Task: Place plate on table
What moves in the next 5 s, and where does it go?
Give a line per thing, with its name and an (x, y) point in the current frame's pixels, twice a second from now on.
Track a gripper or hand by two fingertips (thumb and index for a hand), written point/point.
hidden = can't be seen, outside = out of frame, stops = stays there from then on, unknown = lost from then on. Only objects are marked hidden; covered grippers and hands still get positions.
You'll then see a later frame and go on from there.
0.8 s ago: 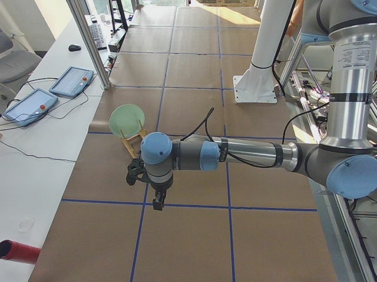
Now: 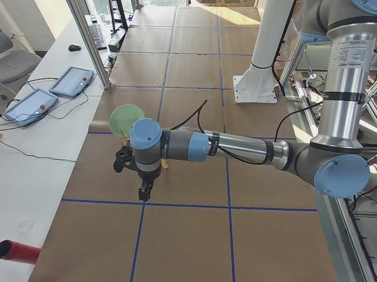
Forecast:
light green plate: (127, 121) hidden hidden hidden hidden (127, 121) (126, 121) (120, 112) (124, 103) (146, 92) (166, 91)
black robot gripper: (143, 200)/(145, 197) (130, 183)/(133, 180) (117, 166)/(120, 163) (115, 150)/(117, 147) (115, 133)/(118, 131) (115, 119)/(118, 116) (115, 119)/(118, 117) (109, 108)/(111, 105) (113, 96)/(115, 94) (135, 82)/(137, 81) (155, 81)/(157, 79)

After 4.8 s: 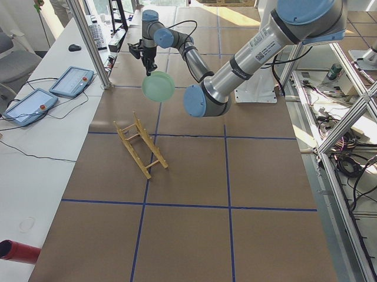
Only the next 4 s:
light green plate: (158, 86) (174, 97) (190, 107) (193, 109) stops
black robot gripper: (148, 75)/(150, 74) (164, 87)/(166, 86) (180, 99)/(182, 97) (180, 97)/(181, 94) (157, 105)/(159, 102) (136, 139)/(139, 137) (134, 171)/(137, 168) (143, 189)/(145, 186) (152, 208)/(154, 205)
human hand on the left: outside outside (29, 13)/(27, 17) (33, 17)/(30, 21) (33, 23)/(30, 27) (26, 32)/(24, 37) (26, 35)/(23, 40) (34, 31)/(31, 36) (41, 27)/(38, 31)
human hand on the right: outside outside (68, 21)/(73, 25) (68, 22)/(73, 25) (66, 22)/(74, 24) (63, 23)/(72, 25) (58, 23)/(67, 24) (52, 20)/(58, 22) (46, 18)/(50, 19)

